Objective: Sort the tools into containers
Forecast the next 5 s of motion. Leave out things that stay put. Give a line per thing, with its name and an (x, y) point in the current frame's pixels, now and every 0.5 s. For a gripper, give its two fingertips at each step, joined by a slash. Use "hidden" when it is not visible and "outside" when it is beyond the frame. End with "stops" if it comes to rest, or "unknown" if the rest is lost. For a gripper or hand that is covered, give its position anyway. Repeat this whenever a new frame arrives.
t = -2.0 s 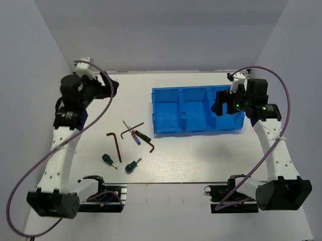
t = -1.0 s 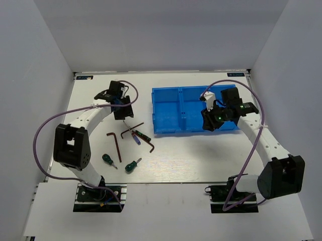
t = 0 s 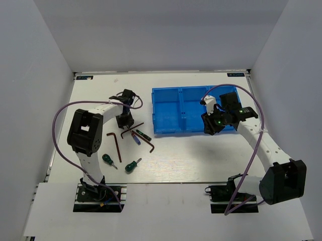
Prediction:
blue-handled screwdriver: (132, 134) (129, 134) (152, 94) (166, 113) (166, 116) stops
black and green precision screwdriver: (142, 134) (142, 134) (142, 134) (142, 134) (142, 134) (142, 134) (142, 134) (141, 131) (139, 126) (164, 109) (174, 118)
robot's left gripper: (124, 128)/(128, 127) (126, 125)/(126, 125) (153, 75)/(153, 75) (168, 96)/(174, 97) (144, 94)/(144, 94) (102, 128)/(114, 122) (103, 136)/(115, 130) (106, 140)/(117, 134) (111, 146)/(121, 142) (114, 151)/(122, 149) (114, 146)/(122, 144)
robot's right gripper: (205, 131)/(209, 128) (204, 133)/(208, 129) (201, 130)/(201, 130) (197, 129)/(201, 124) (175, 131)/(176, 127) (144, 135)/(145, 131) (141, 134)/(144, 129) (143, 131)/(144, 129) (137, 125)/(137, 125) (164, 95)/(165, 95) (165, 108)/(173, 103)

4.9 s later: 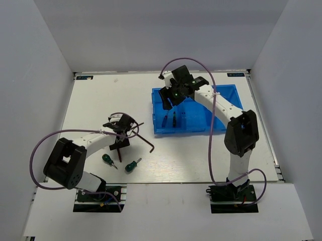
large brown hex key: (116, 145) (118, 143) (121, 141) (128, 136) (162, 108) (194, 107) (193, 112) stops
robot's left gripper: (114, 148)/(123, 145) (116, 141)/(120, 140) (120, 138)/(122, 137) (126, 135)/(127, 135) (169, 99)/(170, 99) (197, 102)/(198, 102) (197, 97)/(200, 97) (128, 113)/(139, 109) (102, 139)/(113, 131) (104, 143)/(116, 137) (111, 143)/(123, 138)
robot's right gripper: (164, 108)/(172, 103) (182, 107)/(191, 103) (191, 105)/(200, 102) (196, 107)/(200, 106) (209, 110)/(209, 110) (219, 113)/(219, 113) (212, 114)/(214, 113) (173, 139)/(173, 138) (137, 141)/(140, 135) (141, 141)/(144, 136) (144, 141)/(145, 141)

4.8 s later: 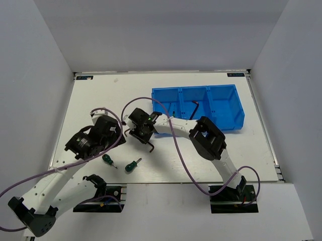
medium brown hex key: (144, 141) (144, 144) (162, 126) (185, 106) (193, 111) (193, 114) stops
thin brown hex key: (134, 128) (134, 128) (134, 128) (134, 128) (134, 128) (135, 128) (135, 128) (135, 128) (134, 127) (134, 126) (156, 103)
robot's left gripper: (111, 142)/(123, 138) (109, 142)/(120, 138) (109, 137)/(118, 134) (121, 131)/(132, 131) (124, 126)/(134, 128) (129, 121)/(136, 123) (131, 120)/(138, 122) (133, 122)/(139, 123) (132, 126)/(137, 128) (133, 126)/(133, 126) (150, 95)/(150, 95)
robot's right gripper: (143, 142)/(145, 139) (145, 143)/(145, 143) (152, 118)/(152, 118) (190, 104)/(190, 104) (192, 107)/(199, 105) (197, 105)/(204, 104) (199, 107)/(206, 106) (198, 110)/(204, 109) (198, 110)/(205, 109) (199, 110)/(206, 108) (205, 109)/(205, 109)

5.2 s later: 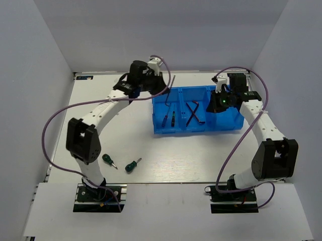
thin brown hex key: (170, 91) (198, 104) (202, 115) (202, 115) (202, 115) (202, 115) (202, 115) (202, 115) (202, 115) hidden (202, 115)
stubby green screwdriver: (132, 166) (132, 166) (132, 166) (132, 166) (132, 166) (132, 166) (132, 166) (133, 166) (145, 161) hidden hidden
robot's left gripper: (170, 91)/(170, 91) (198, 103)/(199, 103) (189, 100)/(196, 102) (132, 111)/(147, 111) (111, 135)/(127, 129) (101, 145)/(117, 137) (97, 140)/(113, 131) (96, 140)/(112, 131) (95, 144)/(111, 135) (102, 151)/(118, 144) (102, 151)/(119, 144)
robot's right gripper: (207, 110)/(207, 110) (212, 111)/(216, 110) (205, 116)/(209, 113) (186, 121)/(188, 116) (155, 150)/(153, 142) (151, 168)/(146, 156) (139, 169)/(135, 157) (134, 168)/(132, 163) (150, 162)/(148, 158) (173, 124)/(175, 120) (217, 98)/(222, 97)

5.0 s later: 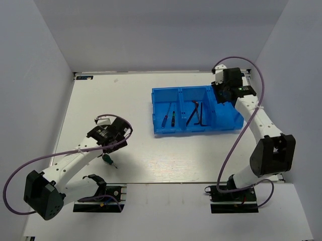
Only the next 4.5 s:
stubby green screwdriver: hidden (219, 117) (220, 120) (220, 120) (220, 120) (220, 120) (220, 120) (221, 120) (228, 119) (229, 119)
stubby green screwdriver with orange cap: (109, 161) (109, 161) (111, 160) (115, 158) (156, 114) (203, 101) (219, 102) (220, 98) (218, 106) (222, 104)
robot's left gripper: (102, 151)/(119, 144) (102, 154)/(118, 149) (105, 161)/(120, 154) (112, 160)/(118, 157) (148, 116)/(153, 115) (209, 99)/(212, 100) (221, 104)/(224, 104) (219, 97)/(224, 97) (215, 99)/(223, 99) (162, 86)/(179, 91)
robot's right gripper: (217, 98)/(222, 97) (220, 109)/(230, 107) (220, 106)/(231, 105) (219, 106)/(229, 106) (222, 109)/(222, 109) (237, 114)/(237, 114) (240, 118)/(240, 118) (239, 117)/(239, 117) (233, 117)/(238, 118) (224, 118)/(238, 119)

